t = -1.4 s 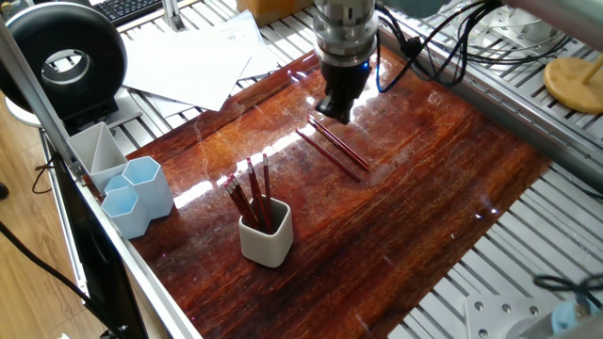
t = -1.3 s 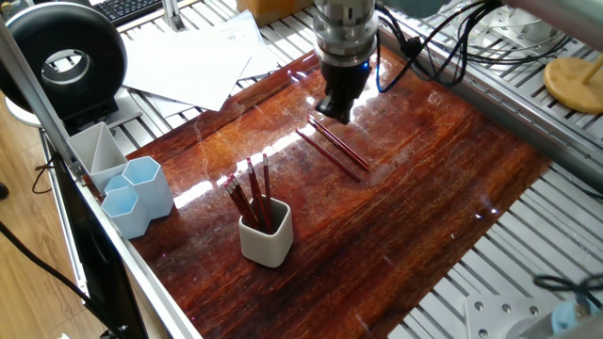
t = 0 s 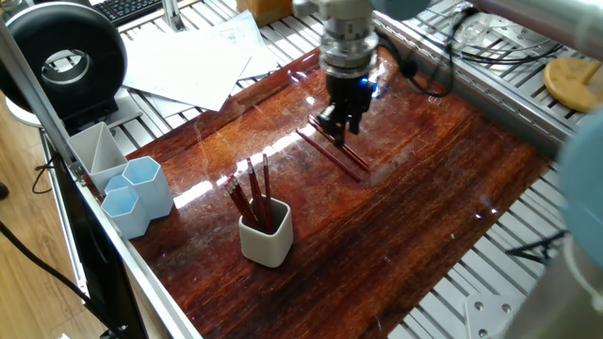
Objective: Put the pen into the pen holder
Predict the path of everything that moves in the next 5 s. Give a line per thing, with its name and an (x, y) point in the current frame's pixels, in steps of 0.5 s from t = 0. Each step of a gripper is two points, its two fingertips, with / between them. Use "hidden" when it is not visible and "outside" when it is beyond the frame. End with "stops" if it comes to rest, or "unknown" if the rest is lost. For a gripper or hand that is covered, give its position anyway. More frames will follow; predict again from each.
red pencil: (328, 155) (328, 155) (328, 155) (328, 155) (328, 155) (328, 155) (328, 155) (328, 155) (329, 153) (323, 144) (308, 130)
gripper: (338, 144)/(352, 133) (328, 141)/(338, 133) (320, 145)/(335, 136) (325, 143)/(340, 133) (319, 144)/(333, 136) (314, 150)/(325, 143) (314, 152)/(323, 146) (315, 152)/(323, 148) (320, 149)/(322, 148) (318, 140)/(319, 140) (302, 128)/(303, 127)

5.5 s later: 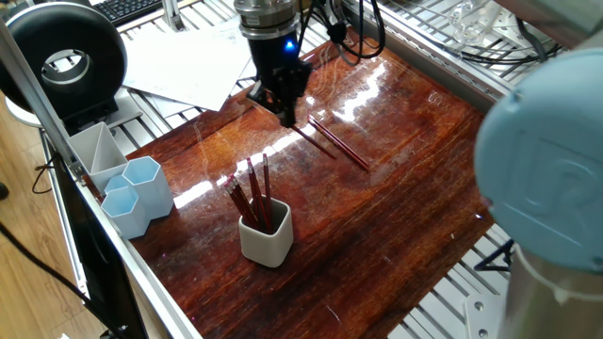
red pencil: (293, 127) (284, 122) (264, 113) (245, 105) (234, 96) (227, 87) (223, 92) (212, 90) (219, 106) (235, 132) (243, 146)
gripper: (286, 124)/(287, 124) (274, 118)/(275, 118) (262, 108)/(262, 108) (235, 96)/(235, 96) (221, 86)/(222, 86) (218, 77)/(219, 77) (213, 85)/(214, 85) (205, 79)/(205, 78) (212, 97)/(212, 97) (227, 125)/(228, 125) (239, 139)/(239, 138)

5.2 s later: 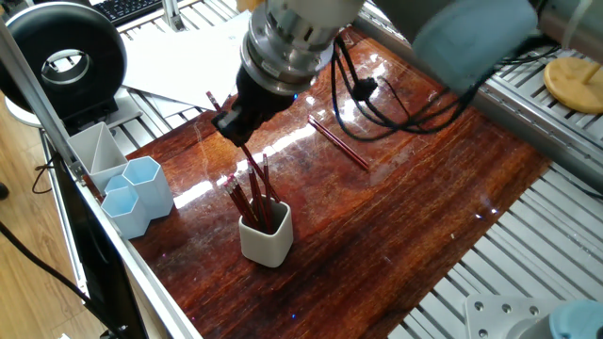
red pencil: (244, 148) (241, 151) (236, 157) (242, 163) (245, 165) (247, 172) (251, 182) (252, 202) stops
gripper: (237, 139)/(238, 138) (233, 143)/(234, 142) (232, 147)/(232, 147) (237, 153)/(237, 153) (239, 154)/(239, 154) (237, 154)/(238, 154) (242, 174)/(249, 169) (241, 191)/(256, 180) (274, 201)/(286, 192) (320, 182)/(324, 178) (342, 166)/(342, 165)

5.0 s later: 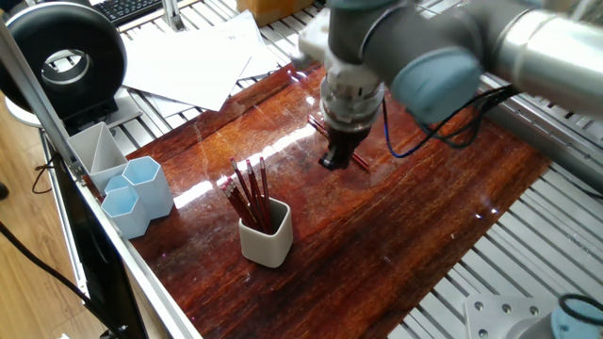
gripper: (342, 166)/(342, 165) (336, 179)/(336, 178) (336, 184)/(336, 184) (336, 184)/(337, 183) (334, 179)/(334, 179) (336, 165)/(337, 165) (343, 133)/(343, 133) (347, 129)/(348, 129) (346, 133)/(346, 133) (342, 138)/(343, 137) (340, 140)/(340, 140)

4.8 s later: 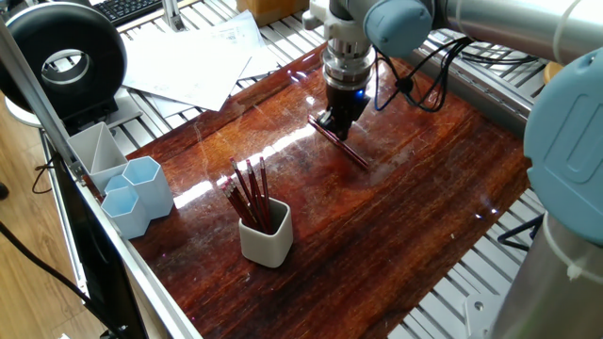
red pencil: (337, 145) (337, 145) (337, 145) (337, 145) (337, 145) (337, 145) (331, 151) (316, 161) (308, 166) (303, 169) (303, 169)
gripper: (341, 139)/(341, 139) (337, 142)/(338, 142) (330, 144)/(331, 144) (332, 139)/(332, 139) (332, 138)/(333, 138) (330, 140)/(331, 139) (323, 142)/(323, 142) (322, 142)/(322, 142) (327, 147)/(328, 147) (336, 154)/(342, 151) (331, 168)/(340, 163)

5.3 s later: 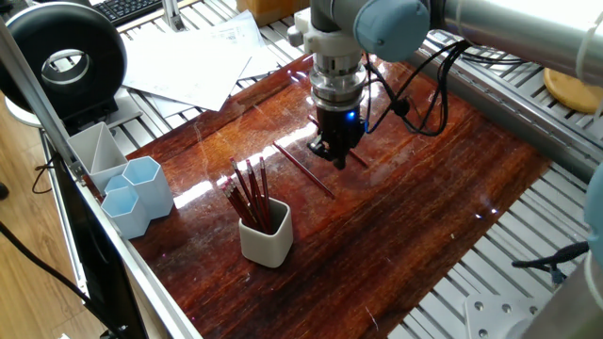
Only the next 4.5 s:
gripper: (337, 168)/(343, 165) (335, 169)/(350, 159) (328, 171)/(342, 161) (322, 166)/(334, 157) (315, 166)/(330, 156) (295, 164)/(310, 155) (290, 165)/(304, 156) stops

